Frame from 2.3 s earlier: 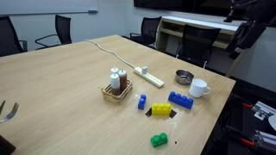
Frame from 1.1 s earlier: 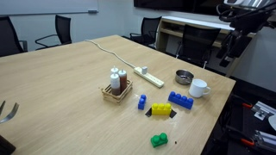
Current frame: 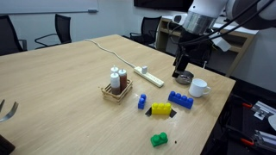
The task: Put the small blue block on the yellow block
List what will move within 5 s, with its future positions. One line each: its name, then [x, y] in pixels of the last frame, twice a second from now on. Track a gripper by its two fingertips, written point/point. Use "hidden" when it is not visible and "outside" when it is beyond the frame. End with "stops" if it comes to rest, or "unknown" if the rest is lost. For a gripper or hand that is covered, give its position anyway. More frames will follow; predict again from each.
gripper: [174, 66]/[174, 77] [174, 67]/[174, 78] [160, 81]/[160, 92] [146, 88]/[145, 100] [146, 89]/[145, 101] [144, 90]/[144, 101] [142, 90]/[142, 102] [141, 92]/[140, 103] [142, 92]/[140, 104] [143, 94]/[141, 106] [142, 97]/[141, 105]

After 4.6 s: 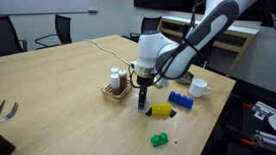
small blue block: [142, 102] [142, 102] [140, 98] [141, 92] [146, 93] [150, 93] [151, 94] [158, 87] [166, 92] [166, 93] [168, 96]
gripper: [143, 95]/[141, 106] [142, 97]/[141, 105] [140, 93]/[138, 101] [142, 86]/[138, 93] [149, 88]/[142, 93] [154, 89]/[146, 94] [154, 89]/[147, 94] [161, 83]/[152, 87] [171, 88]/[160, 93] [171, 89]/[161, 94] [173, 94]/[161, 98]

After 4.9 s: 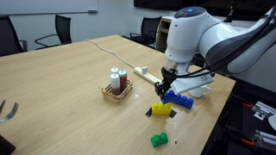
small blue block: [168, 96] [168, 97] [167, 97] [167, 98] [168, 99] [166, 101] stops
gripper: [173, 93]/[162, 98] [174, 94]/[162, 98] [172, 95]/[160, 97] [175, 97]/[163, 99] [173, 97]/[161, 99] [171, 100]/[159, 101] [171, 101]/[159, 101] [172, 103]/[160, 103] [171, 98]/[159, 99] [171, 101]/[159, 102] [171, 101]/[159, 102]

